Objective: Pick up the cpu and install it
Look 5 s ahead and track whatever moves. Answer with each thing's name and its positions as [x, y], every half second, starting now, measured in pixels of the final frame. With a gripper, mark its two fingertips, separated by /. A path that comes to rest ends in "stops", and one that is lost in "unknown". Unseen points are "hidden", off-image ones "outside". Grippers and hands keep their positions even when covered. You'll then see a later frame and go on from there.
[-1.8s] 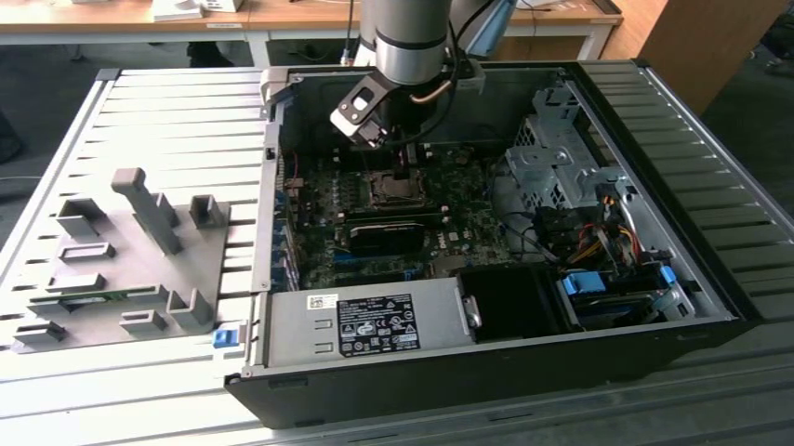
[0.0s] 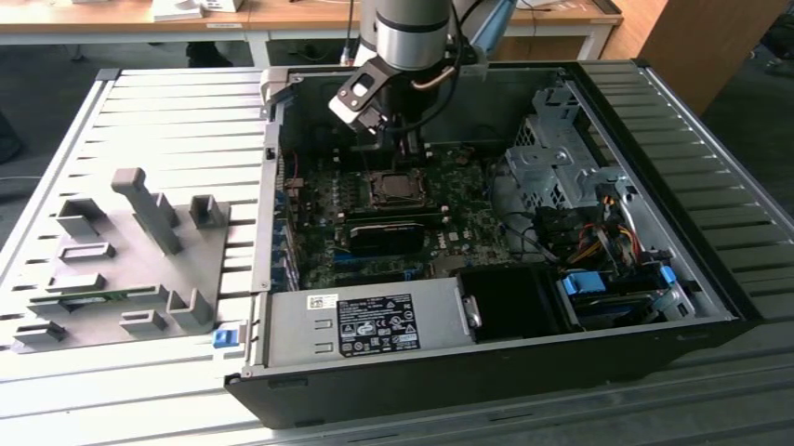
gripper: [405, 177]/[405, 176] [405, 171]/[405, 171] [405, 165]/[405, 164] [406, 156]/[406, 156] stops

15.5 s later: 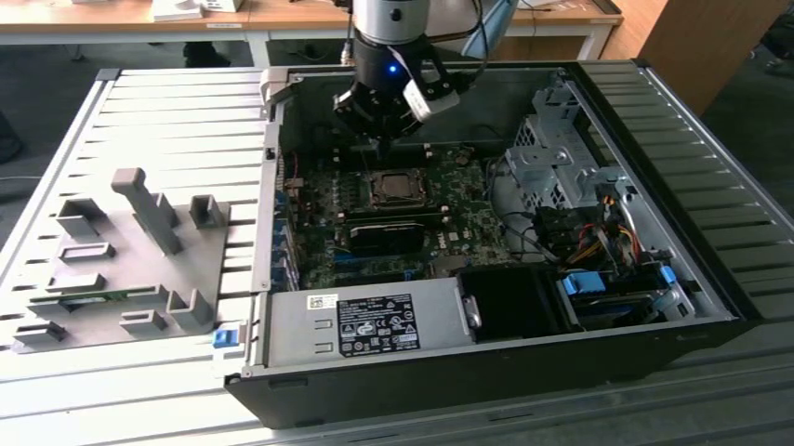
gripper: [387, 165]/[386, 165] [380, 166]/[380, 166] [373, 168]/[373, 168] [363, 168]/[363, 168] [357, 166]/[357, 166] [355, 164]/[354, 165] [353, 162]/[352, 162] [351, 159]/[350, 159] [351, 156]/[350, 157] [357, 156]/[357, 156] [367, 155]/[367, 155]

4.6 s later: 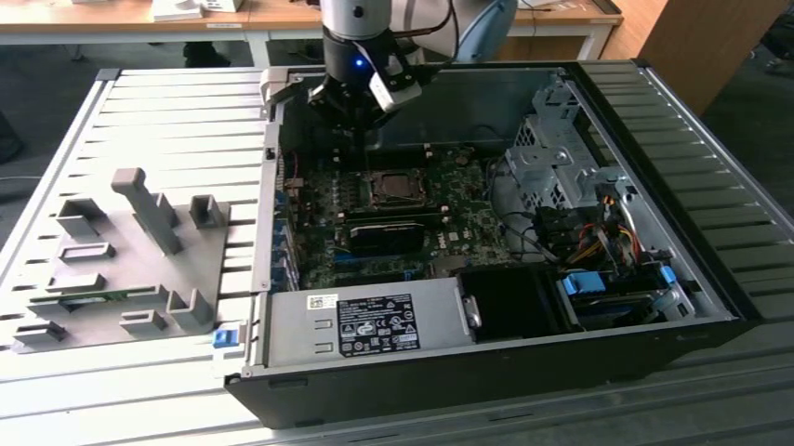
metal CPU socket lever: [367, 160] [381, 161] [390, 162] stops
gripper: [359, 156]/[358, 156] [369, 155]/[369, 155] [373, 155]/[373, 155] [373, 153]/[372, 153] [377, 155]/[377, 155] [381, 157]/[381, 157] [385, 159]/[385, 159] [388, 162]/[387, 162] [390, 163]/[389, 164] stops

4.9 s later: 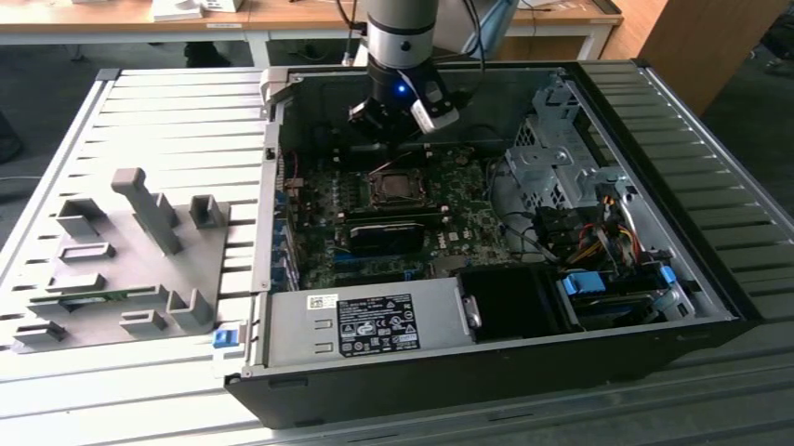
gripper: [393, 165]/[393, 165] [396, 165]/[396, 165] [402, 166]/[401, 166] [403, 167]/[403, 167] [405, 169]/[404, 169] stops

